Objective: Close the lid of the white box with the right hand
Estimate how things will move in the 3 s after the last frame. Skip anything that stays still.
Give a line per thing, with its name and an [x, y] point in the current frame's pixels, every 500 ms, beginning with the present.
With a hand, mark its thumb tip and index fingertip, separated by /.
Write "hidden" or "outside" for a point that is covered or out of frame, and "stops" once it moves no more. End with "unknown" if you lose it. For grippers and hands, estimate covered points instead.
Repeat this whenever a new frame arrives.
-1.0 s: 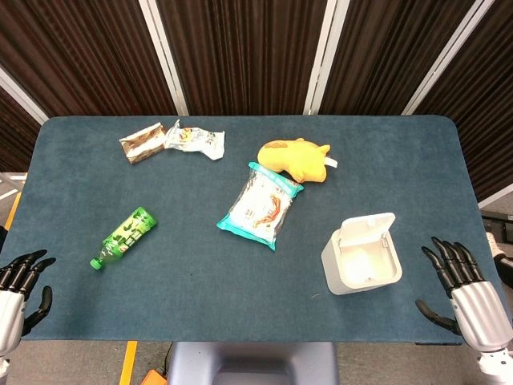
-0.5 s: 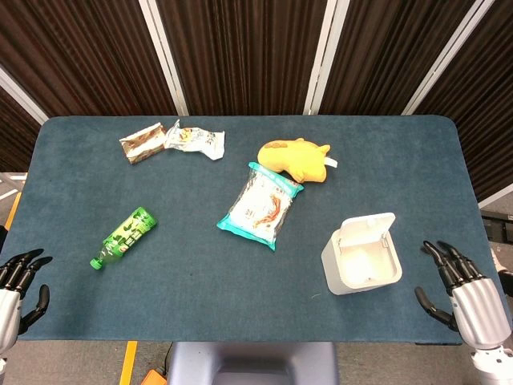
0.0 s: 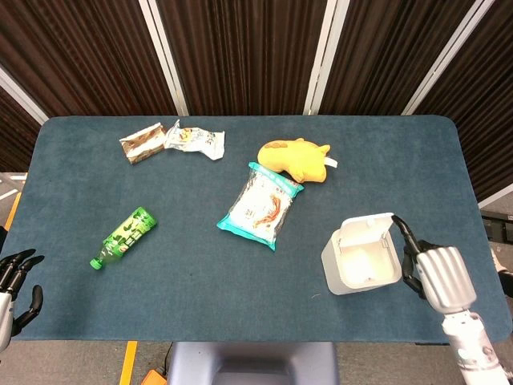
right hand: [406, 249]/[394, 217] [371, 238]/[357, 202] [372, 249]/[356, 216] [380, 276]/[366, 253] [389, 288]/[373, 269] [392, 288]/[374, 269] [429, 284]/[418, 247]

